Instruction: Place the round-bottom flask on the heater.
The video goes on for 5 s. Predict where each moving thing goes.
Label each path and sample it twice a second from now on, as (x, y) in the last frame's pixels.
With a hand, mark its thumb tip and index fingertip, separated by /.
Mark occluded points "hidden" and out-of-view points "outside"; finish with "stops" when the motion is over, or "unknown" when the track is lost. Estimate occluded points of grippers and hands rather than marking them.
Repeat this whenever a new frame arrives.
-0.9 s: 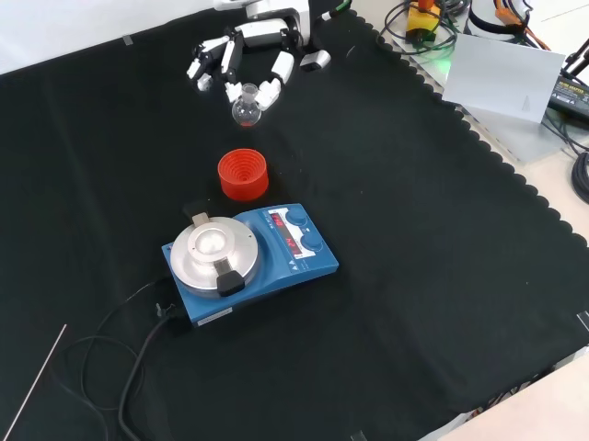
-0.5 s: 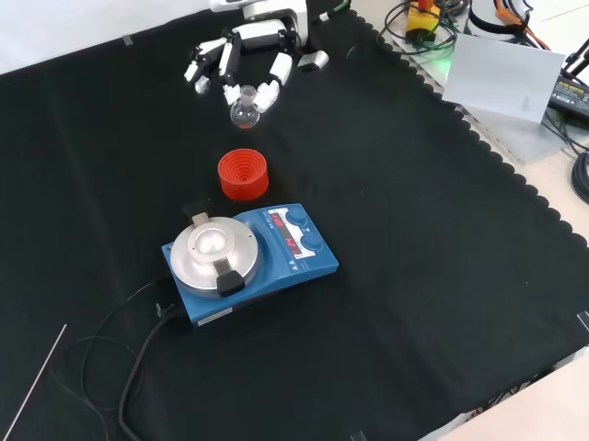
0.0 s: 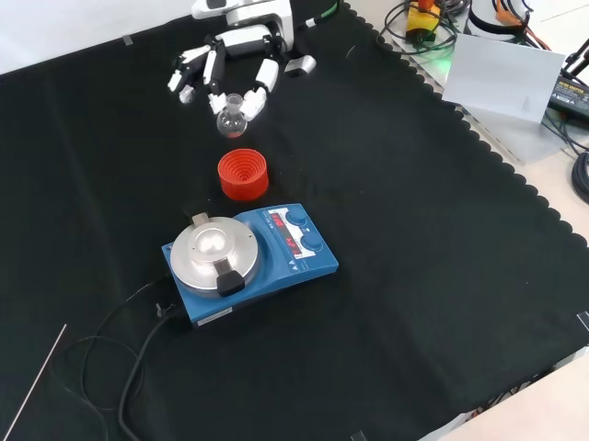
round-bottom glass flask: (232, 118) (219, 142) (213, 173) (216, 205) (216, 221) (212, 227) (209, 232) (208, 235) stops
five-fingered robot hand: (246, 115)/(220, 109) (233, 138)/(207, 135) (227, 168)/(200, 167) (230, 199)/(203, 200) (228, 213)/(202, 216) (224, 219)/(198, 223) (220, 223)/(195, 228) (219, 227)/(194, 231) (220, 230)/(195, 234) (219, 230)/(192, 235) (217, 228)/(179, 235)

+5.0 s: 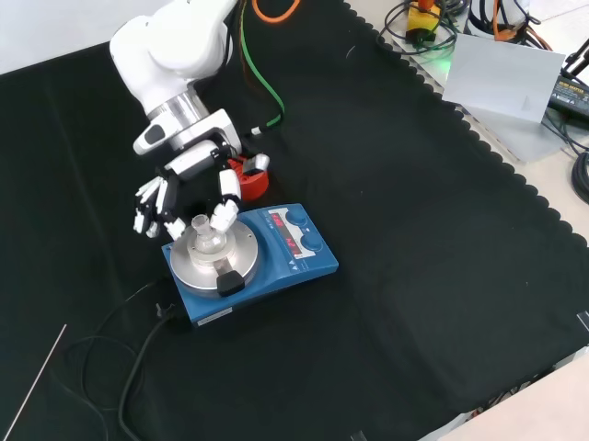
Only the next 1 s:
five-fingered robot hand: (217, 228)/(179, 235) (222, 213)/(165, 215) (229, 194)/(164, 193)

